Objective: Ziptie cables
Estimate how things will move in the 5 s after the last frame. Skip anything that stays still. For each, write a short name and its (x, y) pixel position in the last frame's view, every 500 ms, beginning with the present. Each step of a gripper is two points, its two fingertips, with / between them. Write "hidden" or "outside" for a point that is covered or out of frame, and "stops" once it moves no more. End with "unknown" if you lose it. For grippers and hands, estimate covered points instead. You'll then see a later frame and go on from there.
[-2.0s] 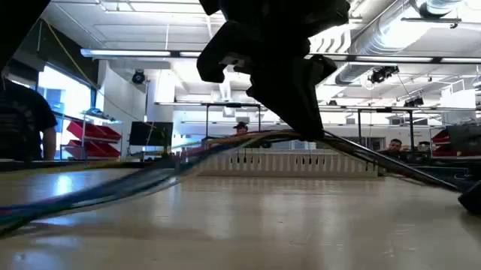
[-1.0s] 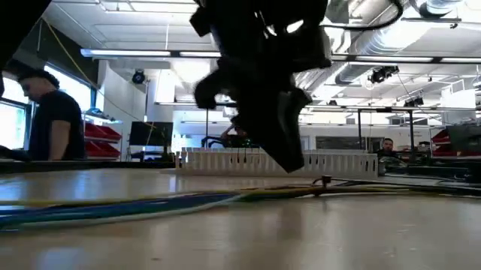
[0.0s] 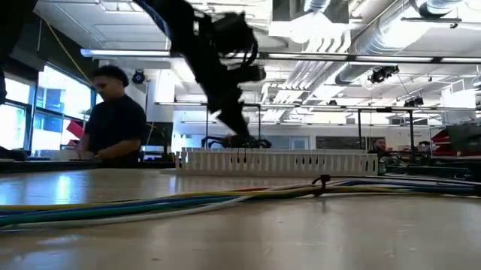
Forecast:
multicolored cable bundle: (259, 194) (259, 194) (259, 194) (259, 194) (259, 194) (259, 194) (237, 192) (230, 144) (223, 96) (235, 65) (241, 64)
black zip tie: (361, 178) (361, 178) (361, 178) (361, 178) (361, 178) (361, 178) (346, 175) (390, 97) (435, 19) (405, 31) (353, 93)
white slotted cable duct: (277, 163) (277, 164) (299, 165) (275, 167) stops
left gripper: (244, 140)/(249, 136) (234, 162)/(239, 156) (208, 179)/(214, 173) (187, 157)/(193, 150) (138, 55)/(143, 33) (71, 187)/(81, 174) (126, 198)/(138, 186) (196, 174)/(205, 164) (266, 151)/(273, 142) (185, 153)/(191, 144) (106, 138)/(112, 130)

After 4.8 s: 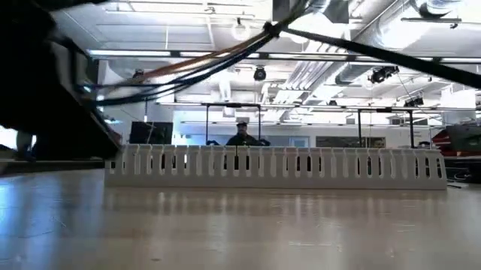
multicolored cable bundle: (244, 49) (237, 88) (259, 147) (267, 164) (267, 164) (269, 166) (271, 169) stops
black zip tie: (376, 52) (319, 154) (342, 178) (290, 126) (308, 93) (321, 89) (334, 85) stops
left gripper: (113, 157)/(120, 149) (94, 108)/(99, 101) (86, 165)/(92, 159) (68, 169)/(75, 164) (84, 141)/(107, 146) (89, 130)/(106, 129) (93, 119)/(104, 113) (107, 119)/(114, 112) (123, 121)/(129, 115) (108, 126)/(130, 119) (84, 144)/(125, 138)
right gripper: outside (372, 49)/(379, 54) (399, 110)/(406, 115) (397, 115)/(404, 120) (394, 113)/(401, 119) (395, 96)/(402, 102) (396, 79)/(403, 85) (364, 91)/(370, 96) (318, 123)/(322, 127) (290, 150)/(295, 154) (291, 164)/(298, 167)

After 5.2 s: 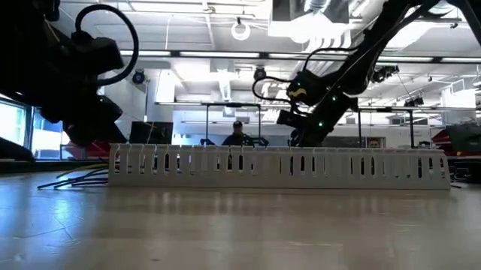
multicolored cable bundle: (271, 172) (271, 172) (271, 172) (269, 172) (243, 172) (244, 172) (256, 171) (265, 171) (271, 172) stops
black zip tie: (335, 84) (335, 84) (336, 84) (334, 86) (331, 103) (340, 100) (294, 90) (257, 83) (259, 83) (229, 83) (250, 81)
white slotted cable duct: (279, 167) (279, 167) (281, 167) (279, 167) (247, 167) (247, 167) (258, 167) (266, 167) (278, 167) stops
left gripper: (84, 147)/(126, 142) (115, 143)/(122, 138) (90, 120)/(98, 112) (71, 101)/(81, 92) (74, 101)/(84, 92) (78, 90)/(90, 80) (85, 54)/(95, 39) (92, 26)/(100, 8) (89, 25)/(96, 6) (90, 26)/(98, 6) (106, 51)/(112, 37)
right gripper: (293, 164)/(300, 167) (299, 167)/(307, 169) (294, 167)/(302, 170) (281, 167)/(290, 170) (250, 164)/(258, 167) (247, 161)/(255, 164) (239, 149)/(246, 152) (237, 143)/(243, 146) (260, 164)/(269, 167) (232, 146)/(238, 151) (223, 146)/(230, 150)

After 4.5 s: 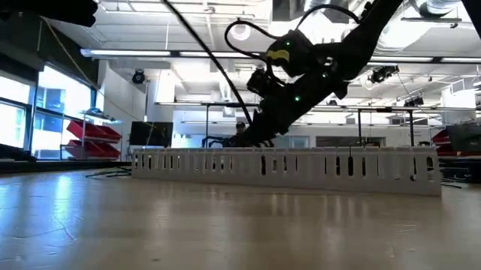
black zip tie: (229, 83) (250, 81) (271, 80) (283, 79) stops
white slotted cable duct: (284, 168) (280, 168) (277, 168) stops
left gripper: (90, 26)/(98, 6) (106, 51)/(112, 37) (121, 76)/(127, 68) (119, 83)/(126, 77) (103, 88)/(110, 82) (97, 82)/(105, 73) (93, 62)/(101, 53) (96, 60)/(103, 52) (100, 59)/(107, 50) (98, 60)/(104, 52) (102, 60)/(109, 51)
right gripper: (232, 146)/(238, 151) (223, 146)/(230, 150) (215, 146)/(222, 150) (220, 152)/(232, 156) (253, 163)/(266, 166) (268, 164)/(293, 166) (245, 160)/(262, 163) (216, 159)/(232, 163) (221, 160)/(235, 165) (256, 160)/(281, 164) (263, 150)/(277, 154)

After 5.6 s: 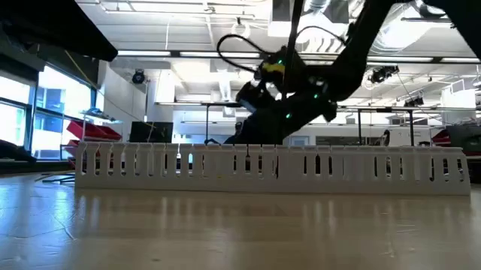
left gripper: (110, 62)/(117, 52) (110, 62)/(117, 52) (111, 59)/(118, 50) (113, 56)/(122, 47) (106, 67)/(113, 58) (98, 78)/(104, 69) (98, 91)/(105, 82) (106, 106)/(113, 97) (105, 117)/(112, 109) (102, 127)/(109, 122) (102, 132)/(110, 128)
right gripper: (220, 148)/(230, 154) (217, 155)/(227, 162) (222, 157)/(231, 162) (249, 152)/(257, 156) (251, 139)/(258, 143) (252, 126)/(259, 131) (254, 118)/(261, 124) (255, 117)/(262, 123) (253, 114)/(260, 120) (255, 113)/(262, 119) (258, 116)/(265, 122)

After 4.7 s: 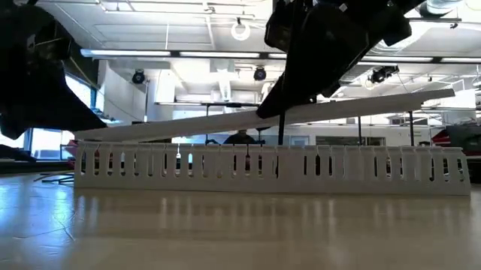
long white duct cover: (265, 118) (269, 121) (268, 119) (267, 122) (266, 123) (268, 120) (266, 123) (265, 126) (267, 127) stops
left gripper: (101, 131)/(108, 127) (103, 133)/(110, 128) (102, 131)/(110, 127) (107, 133)/(115, 129) (112, 133)/(120, 128) (118, 125)/(126, 117) (119, 124)/(126, 116) (119, 126)/(126, 117) (120, 128)/(127, 120) (120, 130)/(128, 122) (125, 131)/(132, 124)
right gripper: (256, 113)/(263, 119) (259, 118)/(266, 124) (257, 114)/(264, 120) (256, 117)/(263, 123) (256, 119)/(262, 125) (256, 117)/(263, 123) (257, 120)/(264, 126) (258, 123)/(264, 129) (257, 125)/(264, 131) stops

